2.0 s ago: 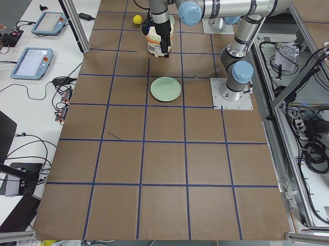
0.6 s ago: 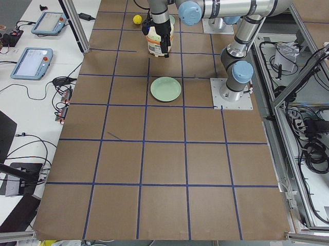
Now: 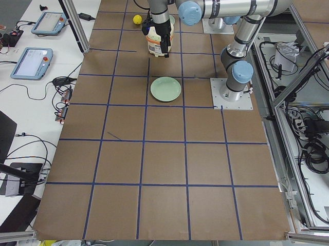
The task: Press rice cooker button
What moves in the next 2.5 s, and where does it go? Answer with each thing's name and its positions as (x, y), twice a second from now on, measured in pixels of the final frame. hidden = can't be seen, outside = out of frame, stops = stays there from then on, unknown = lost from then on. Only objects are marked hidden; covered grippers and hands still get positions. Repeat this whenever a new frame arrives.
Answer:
white rice cooker lid: (158, 32) (158, 32) (155, 29) (151, 24) (148, 20) (148, 20)

